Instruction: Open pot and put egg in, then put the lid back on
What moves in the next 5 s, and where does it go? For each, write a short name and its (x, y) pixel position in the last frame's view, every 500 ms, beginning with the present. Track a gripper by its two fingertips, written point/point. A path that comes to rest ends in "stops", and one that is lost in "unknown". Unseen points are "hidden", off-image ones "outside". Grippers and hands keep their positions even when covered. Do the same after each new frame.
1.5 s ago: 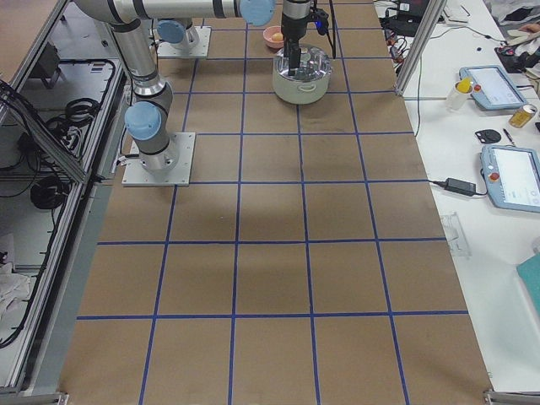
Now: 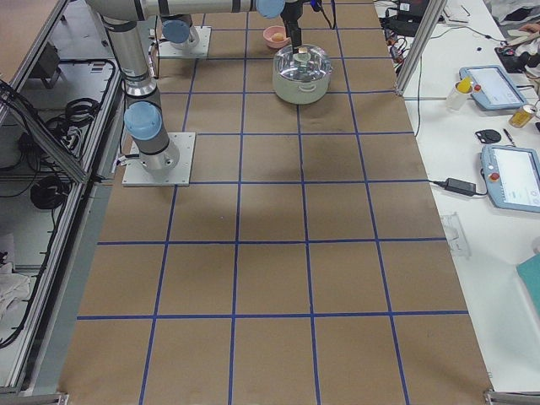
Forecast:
glass pot lid: (302, 63) (302, 63) (302, 63) (302, 63) (302, 63) (302, 63) (302, 60) (302, 57) (307, 61) (314, 70) (316, 74)
robot's left gripper: (290, 1)/(287, 11) (279, 13)/(279, 23) (278, 21)/(280, 31) (279, 28)/(282, 38) (279, 31)/(282, 41) (280, 31)/(281, 41) (280, 31)/(281, 41) (280, 31)/(280, 41) (279, 33)/(280, 43) stops
robot's right gripper: (290, 42)/(296, 56) (291, 39)/(297, 53) (297, 43)/(304, 57) (298, 46)/(304, 60) (297, 50)/(303, 62) (298, 51)/(303, 62) (299, 52)/(304, 61) (301, 50)/(304, 57) (299, 39)/(303, 47) (313, 53)/(317, 61) (314, 67)/(318, 75)

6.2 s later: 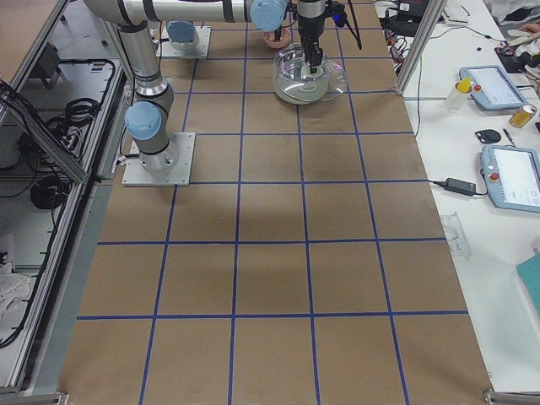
robot's left gripper: (277, 42)/(278, 47) (277, 42)/(277, 47) (278, 35)/(278, 40) (280, 19)/(280, 25) (296, 10)/(298, 15) (305, 30)/(308, 36) (303, 57)/(306, 63) (305, 65)/(308, 71) (304, 70)/(306, 76) (302, 73)/(304, 79) (303, 76)/(304, 81)

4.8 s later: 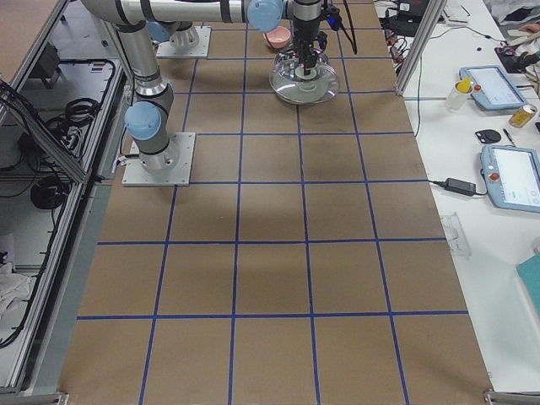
robot's left gripper: (303, 75)/(304, 81) (304, 76)/(305, 81) (304, 74)/(306, 80) (303, 73)/(304, 79) (303, 75)/(304, 81) (302, 76)/(304, 82) (301, 75)/(303, 83) (301, 73)/(303, 83) (302, 69)/(304, 81) (298, 54)/(301, 67) (283, 27)/(285, 40)

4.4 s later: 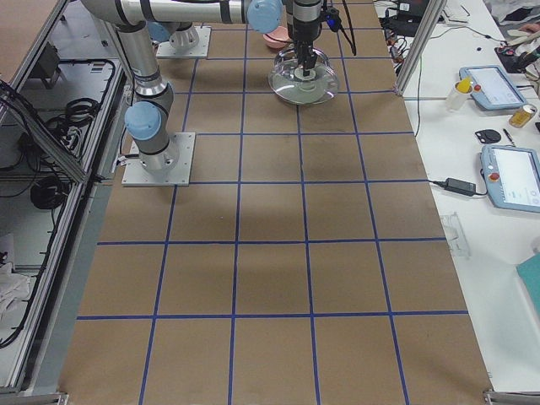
glass pot lid: (304, 81) (303, 81) (303, 82) (302, 82) (301, 82) (304, 74) (307, 65) (308, 58) (304, 61) stops
robot's left gripper: (300, 57)/(302, 70) (285, 31)/(287, 43) (273, 17)/(275, 30) (276, 13)/(275, 25) outside/(287, 10) stops
robot's right gripper: (302, 67)/(306, 76) (302, 67)/(306, 76) (302, 67)/(306, 76) (301, 68)/(306, 77) (300, 68)/(304, 77) (303, 57)/(308, 64) (305, 47)/(312, 53) (304, 47)/(311, 53) (301, 51)/(308, 57) stops

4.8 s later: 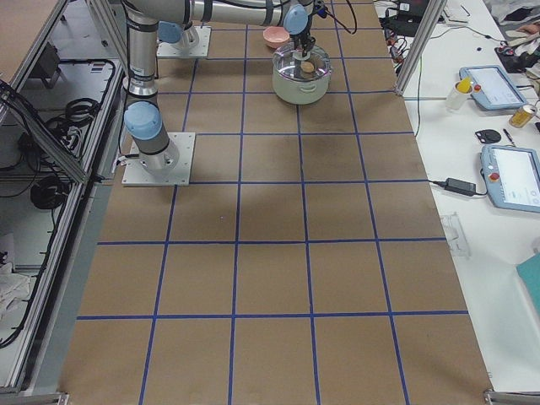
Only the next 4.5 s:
robot's right gripper: (298, 52)/(305, 58) (298, 52)/(304, 58) (297, 55)/(303, 61) (300, 52)/(307, 59) (299, 54)/(306, 59) (299, 55)/(306, 61) (299, 54)/(306, 60) (294, 46)/(307, 57) (296, 60)/(306, 73) (293, 66)/(300, 81)

